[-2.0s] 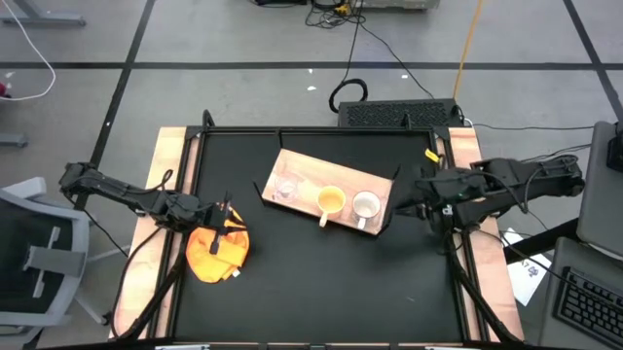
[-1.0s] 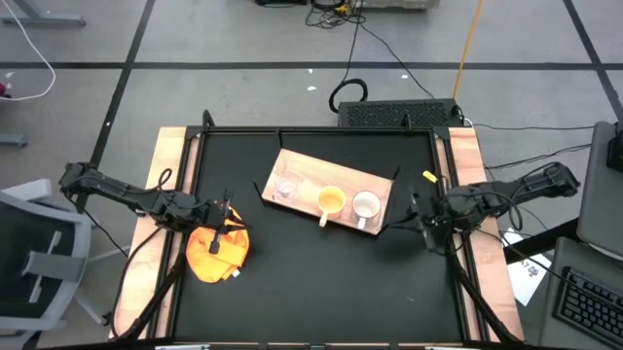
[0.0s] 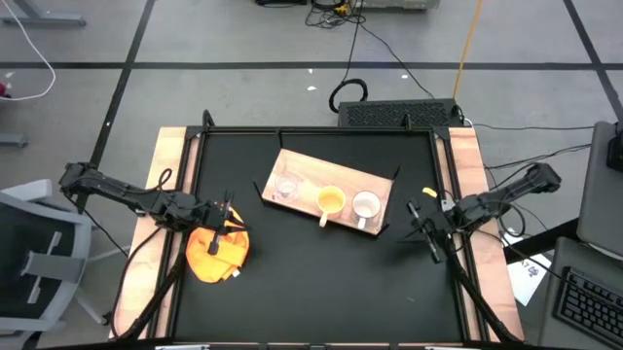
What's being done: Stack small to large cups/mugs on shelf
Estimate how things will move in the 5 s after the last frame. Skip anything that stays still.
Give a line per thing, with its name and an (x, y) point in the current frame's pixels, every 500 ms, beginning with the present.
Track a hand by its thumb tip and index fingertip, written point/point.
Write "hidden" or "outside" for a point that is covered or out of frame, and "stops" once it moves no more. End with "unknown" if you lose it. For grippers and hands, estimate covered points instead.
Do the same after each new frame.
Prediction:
pink snack bag: hidden hidden hidden hidden hidden hidden (6, 136) (28, 97) (7, 68) (5, 29) (4, 10)
human hand: outside outside outside outside outside outside (9, 145)/(17, 143) (43, 103)/(51, 101) (8, 74)/(19, 73) (4, 41)/(14, 40) (4, 13)/(14, 13)

